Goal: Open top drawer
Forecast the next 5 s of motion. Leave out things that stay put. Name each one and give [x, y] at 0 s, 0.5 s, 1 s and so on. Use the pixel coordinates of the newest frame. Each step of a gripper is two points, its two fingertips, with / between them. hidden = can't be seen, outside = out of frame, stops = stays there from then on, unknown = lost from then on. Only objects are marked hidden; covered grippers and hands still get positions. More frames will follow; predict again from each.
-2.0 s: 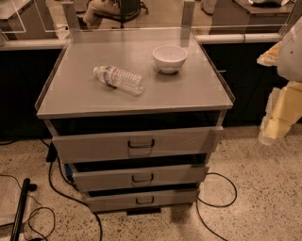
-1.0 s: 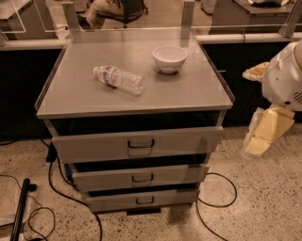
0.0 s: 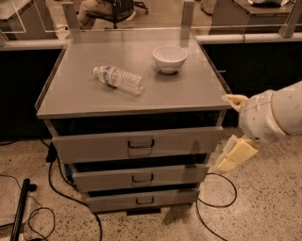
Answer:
grey top drawer: [137, 139] [137, 139] [137, 139] [137, 139] [137, 139] [137, 139] [137, 139] [137, 139] [137, 140] [136, 142] [136, 147]
robot gripper: [222, 98]/[218, 171] [204, 106]/[201, 174] [193, 113]/[191, 177] [188, 119]/[186, 180] [185, 120]/[183, 178] [182, 119]/[180, 174] [179, 120]/[176, 172] [176, 123]/[172, 169] [174, 125]/[170, 160] [173, 130]/[169, 153] [173, 137]/[170, 155]

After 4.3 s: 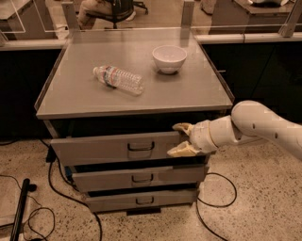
grey top drawer: [136, 141] [136, 146] [136, 150] [136, 153] [136, 153] [136, 153] [136, 153] [136, 156] [136, 160] stops
robot gripper: [173, 127]/[168, 153] [173, 135]/[170, 154] [173, 142]/[172, 155] [173, 147]/[172, 156] [172, 147]/[172, 156] [173, 143]/[172, 159] [174, 143]/[172, 159] [175, 151]/[175, 161] [178, 159]/[178, 169] [179, 163]/[178, 173] [178, 164]/[178, 174]

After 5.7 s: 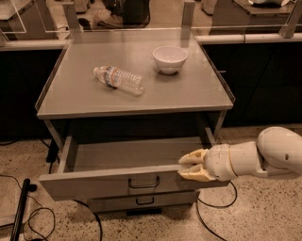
grey top drawer: [136, 161] [136, 163] [136, 165] [135, 166] [135, 167] [135, 167] [135, 167] [135, 167] [135, 170] [135, 173] [135, 174]
robot gripper: [178, 162]/[178, 172] [180, 165]/[180, 175] [181, 168]/[181, 178] [183, 171]/[182, 182] [183, 172]/[183, 183] [183, 171]/[183, 182] [187, 161]/[184, 192] [185, 171]/[184, 184] [188, 176]/[187, 188] [191, 182]/[190, 194] [192, 185]/[191, 197]

